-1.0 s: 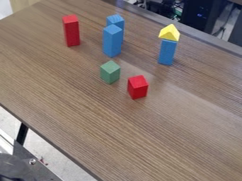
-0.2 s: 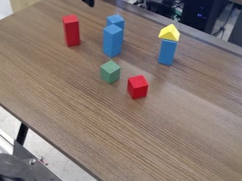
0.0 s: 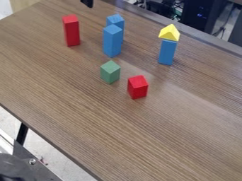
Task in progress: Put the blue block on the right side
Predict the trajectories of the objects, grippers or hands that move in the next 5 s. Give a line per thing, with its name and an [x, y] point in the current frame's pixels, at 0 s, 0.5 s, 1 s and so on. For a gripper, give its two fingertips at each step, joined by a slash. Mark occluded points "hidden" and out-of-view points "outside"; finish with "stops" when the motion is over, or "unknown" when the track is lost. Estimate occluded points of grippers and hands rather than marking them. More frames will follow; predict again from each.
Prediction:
blue rectangular block: [115, 29] [115, 29] [115, 30] [114, 31] [112, 32] [119, 32] [154, 25] [189, 18] [211, 23] [208, 46] [209, 72]
blue rectangular block: [112, 40] [112, 40] [112, 41] [113, 41] [113, 42] [113, 43] [115, 44] [116, 44] stops
black robot gripper: [91, 8]/[111, 0] [95, 17]/[116, 8] [100, 23]/[119, 14] [101, 26]/[119, 18] [103, 29]/[119, 22] [111, 30]/[126, 23] [146, 23]/[163, 15] [181, 15]/[200, 7] [200, 22]/[226, 19] [197, 43]/[223, 44] [199, 68]/[222, 72]

